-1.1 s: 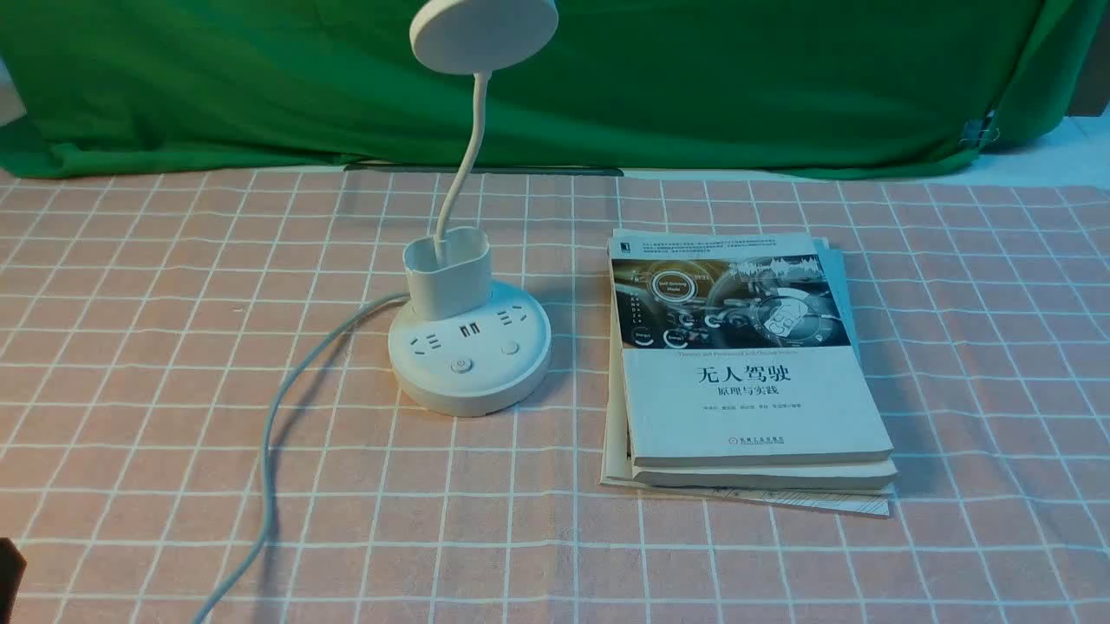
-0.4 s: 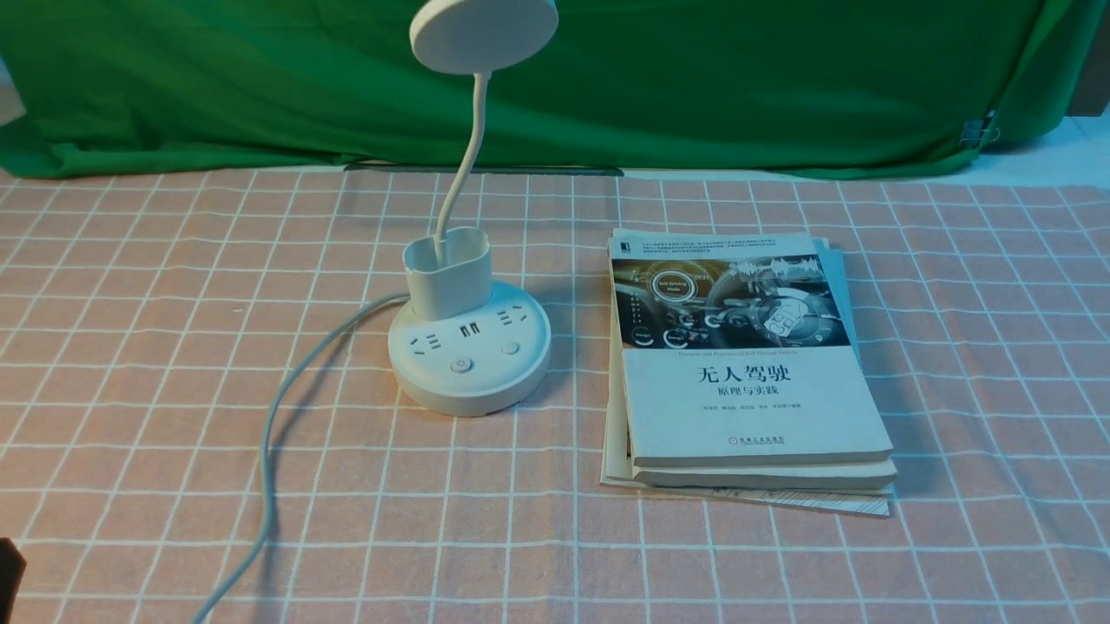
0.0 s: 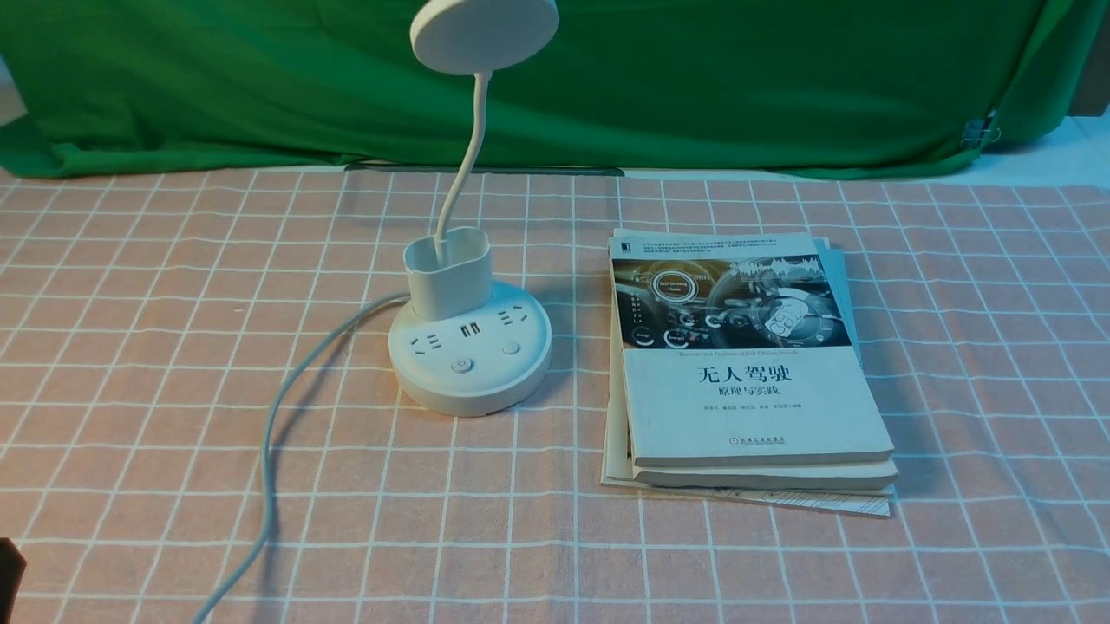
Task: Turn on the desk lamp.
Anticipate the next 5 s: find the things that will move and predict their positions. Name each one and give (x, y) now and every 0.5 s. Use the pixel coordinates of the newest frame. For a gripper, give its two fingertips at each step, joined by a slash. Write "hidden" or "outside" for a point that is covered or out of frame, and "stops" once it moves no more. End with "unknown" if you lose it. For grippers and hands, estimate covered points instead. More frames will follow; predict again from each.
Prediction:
robot's left gripper: outside outside (24, 512)/(23, 510) outside (176, 393)/(179, 394) (452, 392)/(455, 393) (518, 330)/(520, 331) (506, 326)/(508, 327) (528, 335)/(530, 336) (518, 347)/(520, 348) (517, 352)/(519, 353)

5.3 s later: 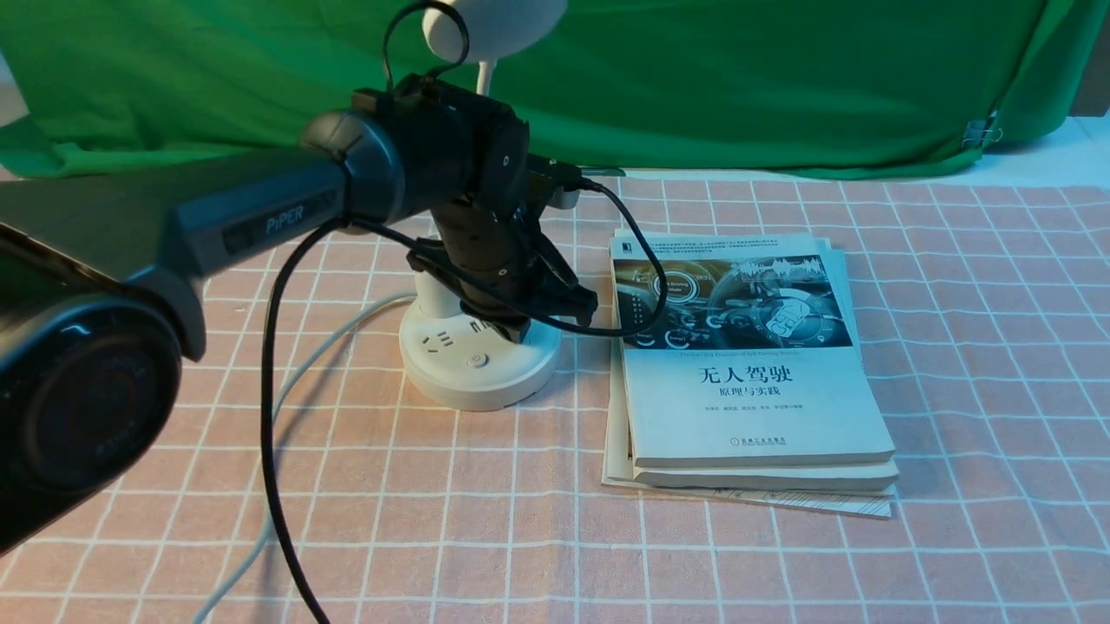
robot's left gripper: (508, 346)/(511, 347) (515, 317)/(517, 318) (491, 330)/(494, 331) (384, 343)/(388, 344) (254, 322)/(257, 323) (156, 268)/(160, 270) outside outside (1, 557)/(5, 556) (5, 552)/(9, 552) (1, 548)/(6, 548)

